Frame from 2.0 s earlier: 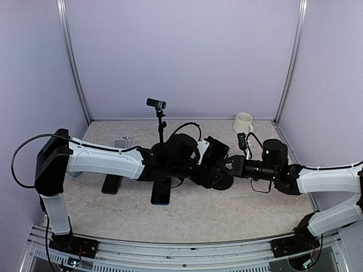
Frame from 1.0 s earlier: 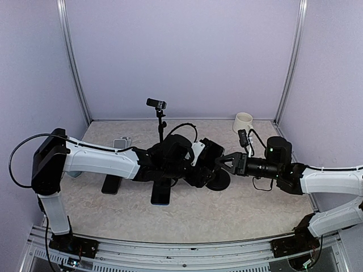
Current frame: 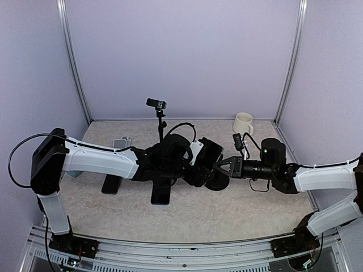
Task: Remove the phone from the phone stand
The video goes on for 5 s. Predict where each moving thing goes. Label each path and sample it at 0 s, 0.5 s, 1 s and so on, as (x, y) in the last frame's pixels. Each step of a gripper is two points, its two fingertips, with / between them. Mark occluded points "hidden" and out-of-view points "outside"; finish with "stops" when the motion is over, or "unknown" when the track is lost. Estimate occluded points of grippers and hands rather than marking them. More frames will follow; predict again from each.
black phone with silver edge: (207, 159) (207, 159) (207, 159) (212, 165) (194, 163) (178, 161) (171, 159) (172, 160) (180, 160) (188, 160) (191, 162)
short black phone stand: (216, 170) (216, 170) (216, 170) (215, 171) (213, 161) (210, 152) (206, 144) stops
robot's left gripper: (199, 167)/(212, 175) (199, 167)/(212, 175) (199, 166)/(211, 174) (209, 174)/(219, 184) (199, 162)/(208, 174) (174, 170)/(186, 180) (168, 168)/(181, 176) (167, 170)/(182, 177) (176, 169)/(191, 173) (185, 168)/(201, 173) (187, 172)/(203, 177)
robot's right gripper: (214, 166)/(216, 167) (215, 166)/(217, 166) (218, 166)/(219, 166) (218, 167)/(220, 167) (217, 161)/(218, 161) (209, 143)/(211, 143) (204, 134)/(207, 135) (208, 123)/(215, 125) (214, 150)/(219, 150) (202, 167)/(207, 167) (195, 166)/(199, 166)

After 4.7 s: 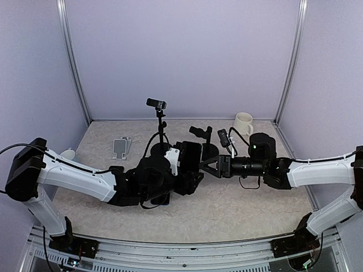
black phone with silver edge: (190, 161) (191, 163) (197, 165) (207, 174) (207, 184) (206, 186) (208, 187) (211, 187) stops
robot's left gripper: (187, 171)/(202, 176) (187, 172)/(203, 178) (186, 171)/(206, 180) (176, 176)/(193, 188) (164, 168)/(181, 178) (158, 166)/(175, 174) (156, 165)/(173, 173) (152, 165)/(170, 172) (144, 161)/(163, 164) (126, 149)/(145, 148) (106, 143)/(126, 138)
robot's right gripper: (199, 166)/(203, 166) (194, 167)/(197, 166) (198, 166)/(199, 166) (213, 174)/(214, 175) (210, 182)/(210, 183) (211, 184)/(211, 185) (213, 184)/(213, 184) (215, 183)/(217, 186) (219, 171)/(226, 178) (227, 153)/(236, 158) (241, 139)/(251, 140)

